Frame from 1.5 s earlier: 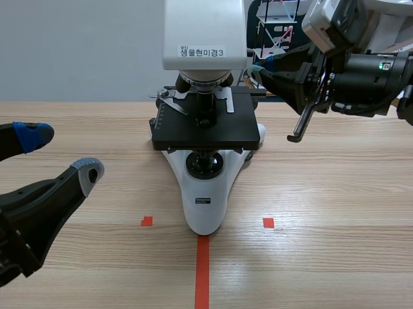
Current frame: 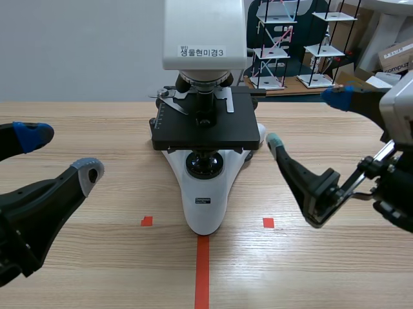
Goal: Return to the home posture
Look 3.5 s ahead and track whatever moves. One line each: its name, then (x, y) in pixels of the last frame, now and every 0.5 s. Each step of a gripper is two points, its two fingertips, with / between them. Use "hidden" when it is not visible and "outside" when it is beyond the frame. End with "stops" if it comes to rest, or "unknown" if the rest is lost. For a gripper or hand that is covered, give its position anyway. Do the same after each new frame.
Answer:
robot's right gripper: (277, 141)/(331, 95) (268, 175)/(330, 127) (265, 188)/(326, 139) (267, 182)/(330, 134) stops

